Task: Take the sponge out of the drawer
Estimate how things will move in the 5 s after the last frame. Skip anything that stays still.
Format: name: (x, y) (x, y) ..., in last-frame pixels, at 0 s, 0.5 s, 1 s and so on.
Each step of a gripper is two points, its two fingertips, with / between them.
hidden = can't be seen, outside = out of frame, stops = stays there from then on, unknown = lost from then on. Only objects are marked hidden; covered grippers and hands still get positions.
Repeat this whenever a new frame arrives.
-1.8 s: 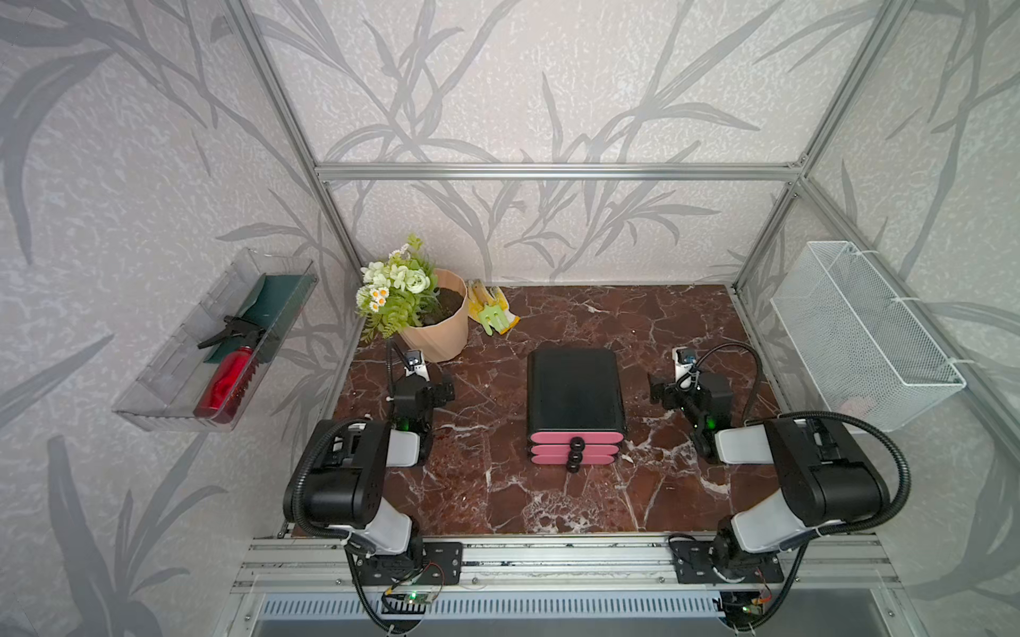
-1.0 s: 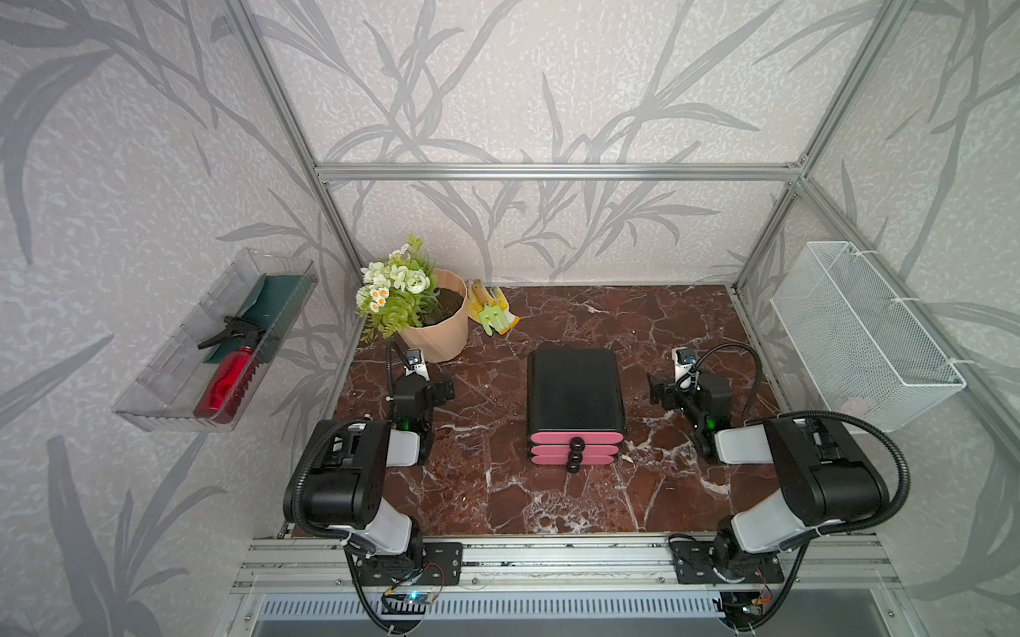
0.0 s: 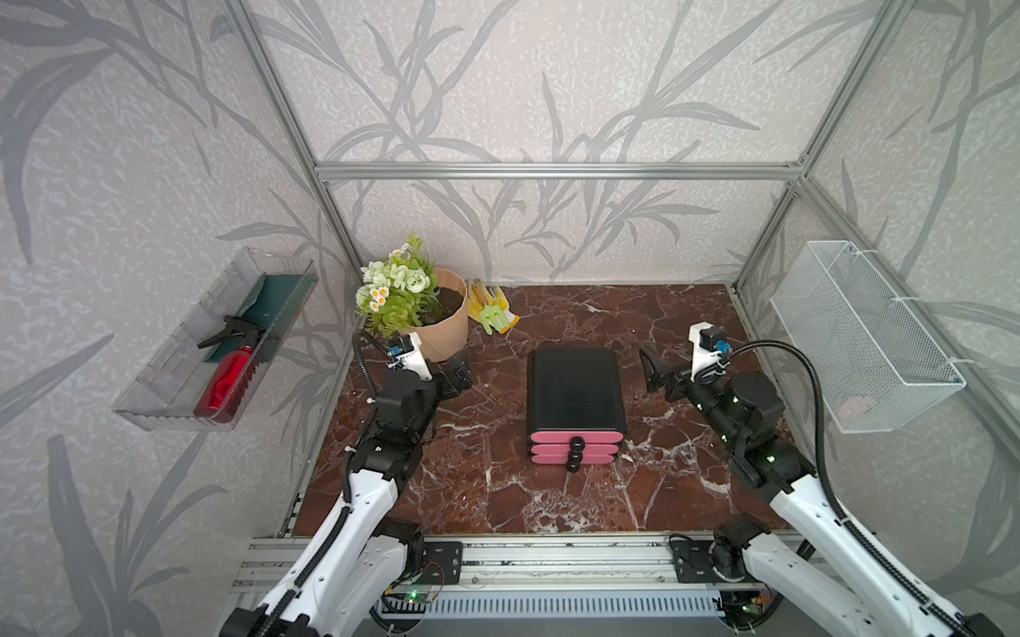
black drawer cabinet: (575, 404) (575, 404) (575, 404) (575, 404) (568, 403) (549, 399) (540, 398) (540, 398) (540, 398) (538, 396) (524, 395)
pink drawer: (575, 398) (575, 398) (575, 398) (575, 398) (568, 396) (549, 390) (540, 389) (540, 389) (540, 389) (539, 386) (526, 383)
left gripper: (467, 357)/(446, 360) (498, 381)/(481, 370) (524, 386)/(509, 368) (537, 391)/(524, 375) (543, 405)/(533, 391) (540, 412)/(531, 400) (533, 407)/(524, 394) (517, 378)/(508, 363) (518, 367)/(509, 352) (519, 373)/(510, 357) (512, 380)/(503, 365)
right gripper: (641, 350)/(658, 355) (621, 384)/(639, 378) (613, 398)/(634, 388) (608, 396)/(625, 385) (590, 392)/(601, 379) (560, 369)/(570, 357) (556, 349)/(567, 338) (603, 375)/(615, 366) (607, 402)/(619, 390) (589, 399)/(600, 385) (569, 378)/(579, 365)

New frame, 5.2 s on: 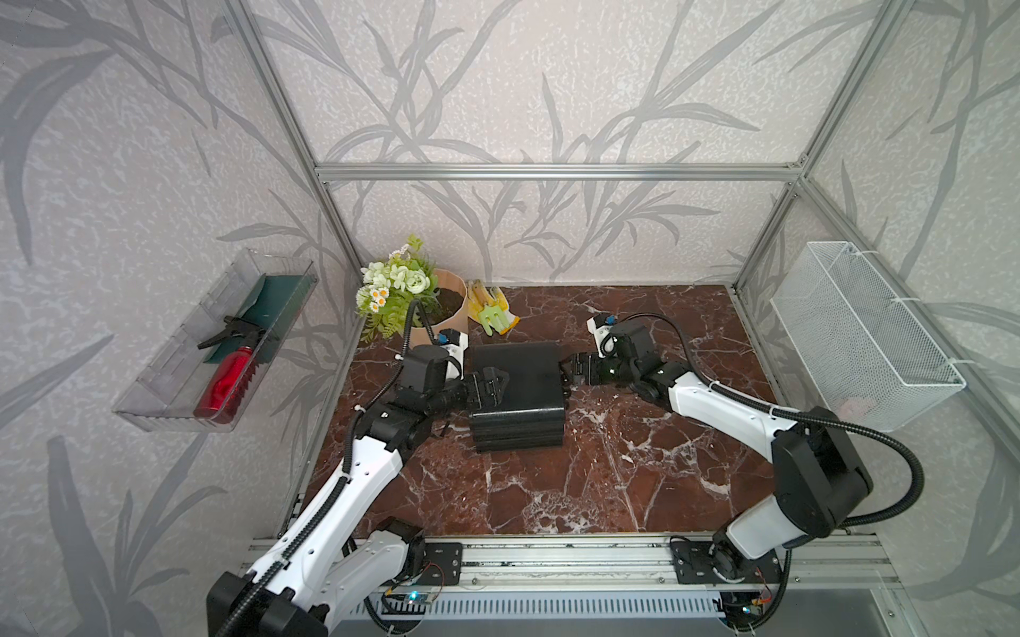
black drawer cabinet: (518, 395) (518, 395) (518, 395) (519, 394) (516, 386) (519, 376) stops
pink drawer: (520, 382) (520, 382) (520, 382) (521, 381) (519, 373) (520, 362) (521, 360) (521, 360) (521, 360) (528, 359) (547, 358)
left gripper: (508, 382)/(500, 368) (499, 360)/(489, 344) (507, 382)/(499, 366) (510, 382)/(502, 366) (513, 367)/(504, 352) (512, 354)/(502, 338) (523, 343)/(513, 328) (546, 350)/(537, 334) stops
right gripper: (561, 368)/(571, 355) (583, 354)/(594, 344) (574, 373)/(585, 361) (567, 379)/(575, 370) (563, 377)/(571, 368) (560, 357)/(568, 347) (563, 357)/(571, 349) (563, 358)/(570, 350) (563, 360)/(566, 353) (570, 360)/(573, 355) (590, 360)/(593, 355)

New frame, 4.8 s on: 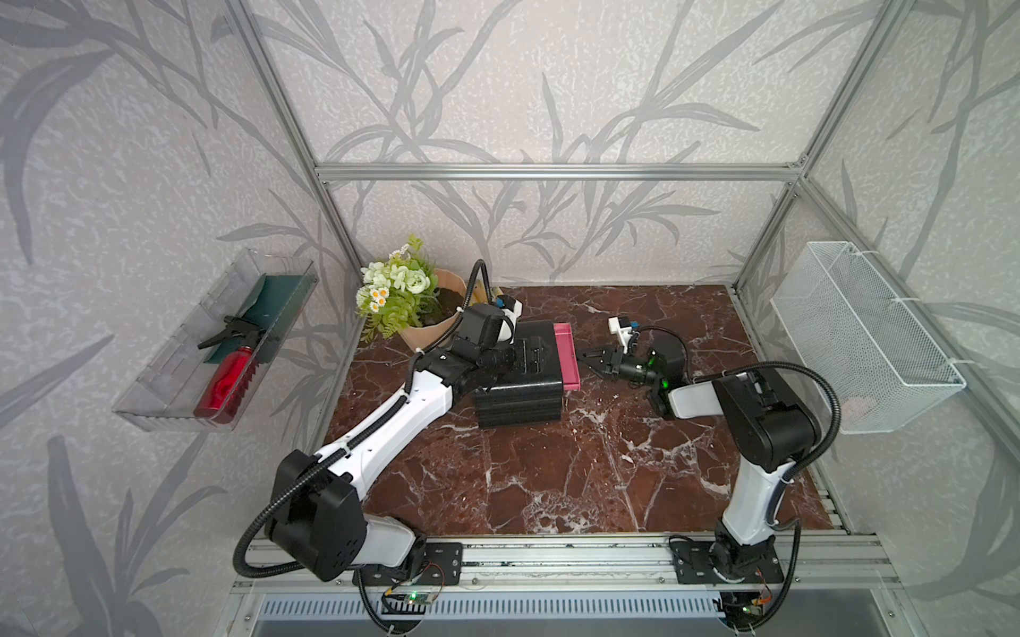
pink drawer: (537, 358) (562, 357) (580, 357) stops
wavy bright yellow sponge: hidden hidden (556, 355) (567, 355) (574, 355) (574, 355) (574, 355) (573, 355) (573, 351) (580, 336) (575, 349)
right gripper: (580, 360)/(583, 355) (604, 360)/(607, 355) (621, 361)/(625, 354) (622, 354)/(629, 344) (606, 351)/(616, 340) (582, 365)/(593, 353) (574, 362)/(586, 349) (572, 362)/(582, 350) (579, 355)/(584, 349) (591, 338)/(596, 333) (585, 348)/(591, 343)

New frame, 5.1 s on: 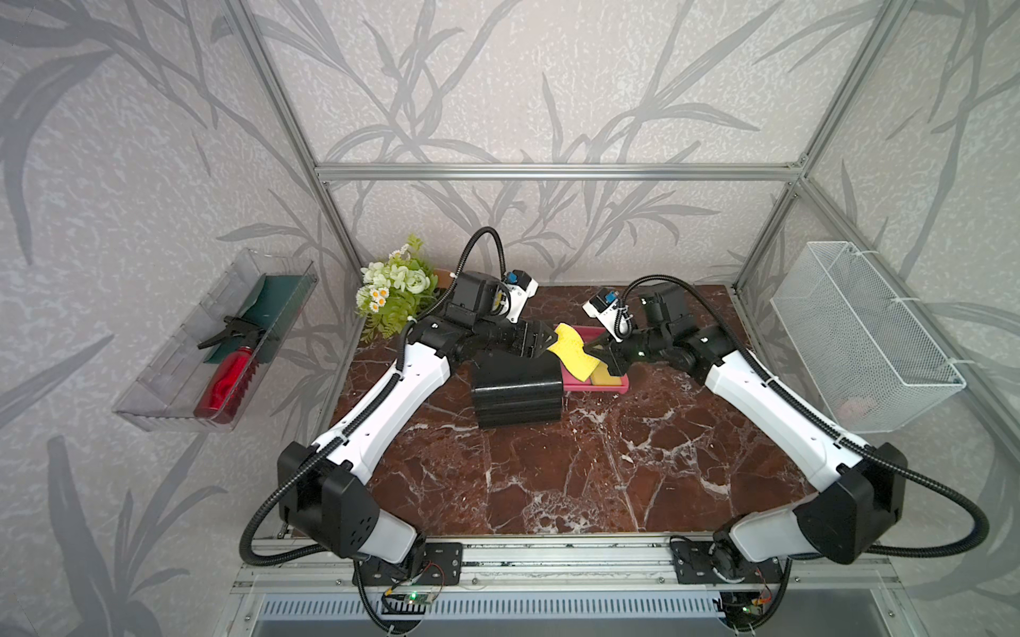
wavy bright yellow sponge: (574, 352) (568, 352) (570, 361) (606, 406) (628, 431) (637, 439) stops
left gripper: (558, 342)/(550, 326) (552, 342)/(549, 334) (551, 356)/(548, 350) (588, 407)/(585, 402) (614, 429)/(610, 425) (624, 436)/(621, 431) (622, 433)/(619, 429) (622, 436)/(616, 422) (624, 434)/(618, 416) (618, 422)/(614, 401) (571, 384)/(564, 367)
right gripper: (583, 350)/(590, 346) (578, 350)/(590, 339) (587, 338)/(600, 327) (614, 359)/(628, 350) (640, 380)/(657, 374) (649, 389)/(667, 383) (647, 392)/(665, 385) (644, 385)/(661, 378) (640, 373)/(654, 366) (631, 360)/(644, 352) (596, 360)/(607, 349)

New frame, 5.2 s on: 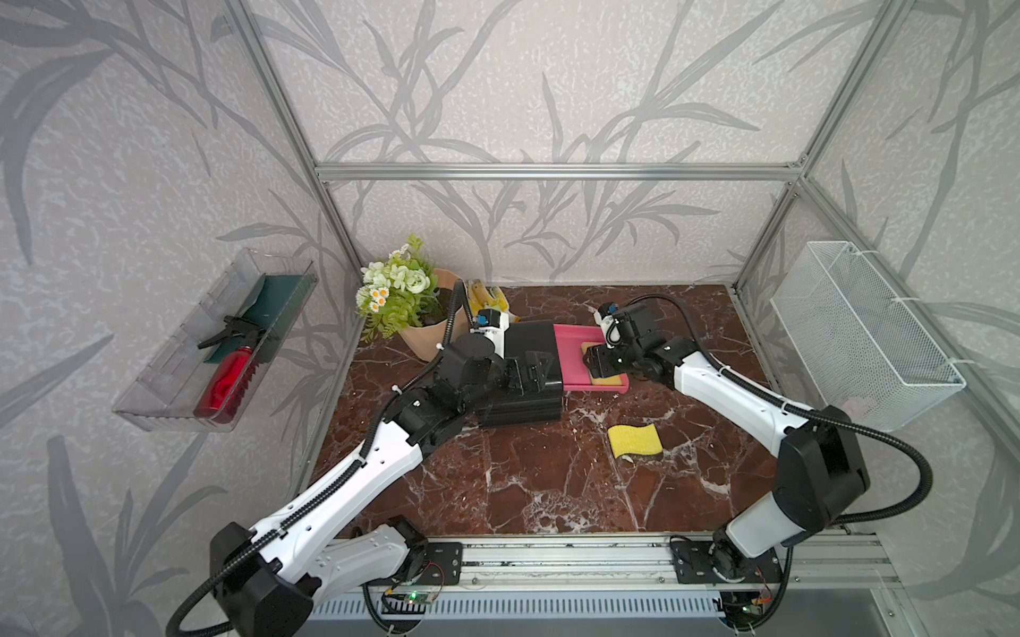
rectangular dark yellow sponge: (601, 363) (600, 362) (598, 354) (599, 340) (593, 358) (586, 373) (582, 371) (583, 386) (585, 426) (573, 449) (576, 447)
left gripper: (551, 369)/(543, 354) (548, 368)/(540, 354) (546, 364)/(538, 350) (545, 355)/(537, 340) (571, 356)/(561, 340) (580, 363)/(567, 346) (572, 363)/(569, 357) (565, 376)/(562, 371) (568, 419)/(565, 414) (559, 444)/(556, 439) (564, 442)/(561, 437)
right gripper: (582, 360)/(593, 347) (581, 363)/(591, 352) (587, 357)/(595, 349) (596, 350)/(605, 342) (595, 370)/(604, 359) (588, 382)/(598, 373) (583, 382)/(593, 373) (594, 375)/(611, 362) (614, 364)/(636, 371) (627, 384)/(648, 390) (626, 387)/(647, 392)

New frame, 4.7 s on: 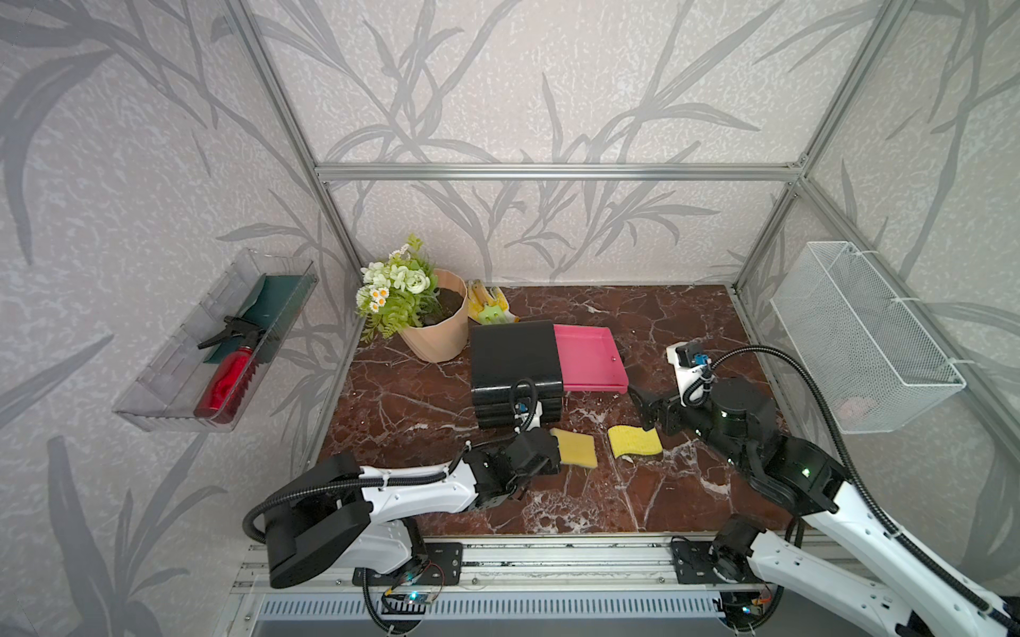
pink drawer: (585, 358) (585, 358) (585, 357) (584, 356) (583, 355) (583, 355) (583, 355) (583, 355) (563, 353) (540, 351) (527, 351)
left gripper: (559, 443)/(556, 438) (567, 441)/(564, 436) (569, 451)/(564, 433) (573, 432)/(567, 412) (554, 402)/(546, 382) (513, 370)/(504, 352) (504, 364)/(493, 347) (508, 361)/(494, 347) (514, 360)/(499, 346) (519, 356)/(505, 342) (518, 344)/(504, 330)
right gripper: (626, 387)/(647, 392) (626, 387)/(647, 392) (622, 387)/(641, 390) (624, 381)/(638, 376) (623, 375)/(633, 365) (616, 373)/(625, 361) (604, 373)/(614, 359) (591, 366)/(604, 354) (584, 366)/(596, 354) (574, 368)/(585, 355) (560, 370)/(572, 357)

